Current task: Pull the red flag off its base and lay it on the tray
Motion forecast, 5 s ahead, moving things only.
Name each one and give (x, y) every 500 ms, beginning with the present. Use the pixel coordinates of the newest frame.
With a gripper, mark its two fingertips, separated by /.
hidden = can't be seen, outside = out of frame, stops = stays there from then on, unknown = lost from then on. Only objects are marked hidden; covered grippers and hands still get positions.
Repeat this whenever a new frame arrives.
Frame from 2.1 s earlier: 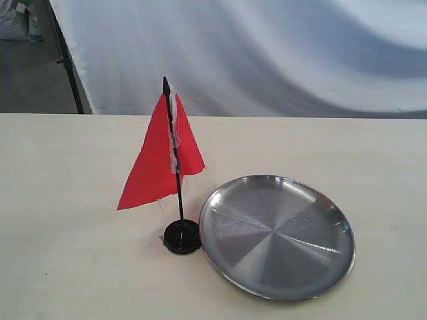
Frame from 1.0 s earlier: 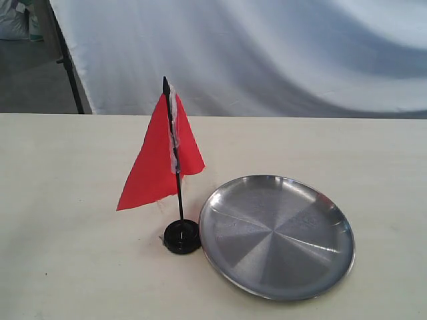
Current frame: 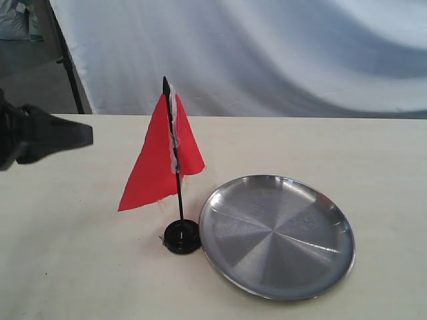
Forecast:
red flag on black pole: (164, 157) (164, 157) (165, 156) (166, 155) (167, 153) (167, 144) (154, 121) (179, 130) (230, 173) (248, 185) (263, 224)
robot's left gripper: (99, 138)/(99, 138) (157, 214)/(159, 215) (144, 218)/(169, 230) (160, 202)/(185, 212) (173, 203)/(197, 211) (186, 206)/(190, 207) (200, 175)/(201, 176) (256, 187)/(258, 188) (302, 221)/(303, 220) (316, 226)/(317, 225) (309, 258)/(342, 242)

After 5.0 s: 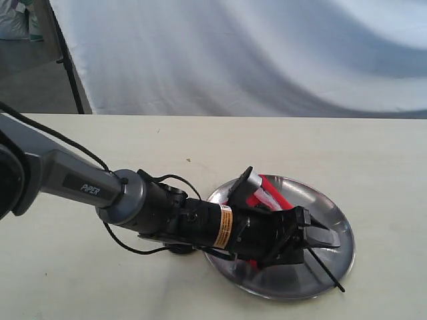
robot's left gripper: (309, 258)/(342, 242) (308, 236)/(309, 236) (247, 171)/(247, 171) (161, 119)/(161, 119) (71, 155)/(71, 155) (68, 230)/(68, 230) (43, 299)/(43, 299) (30, 275)/(30, 275) outside outside outside

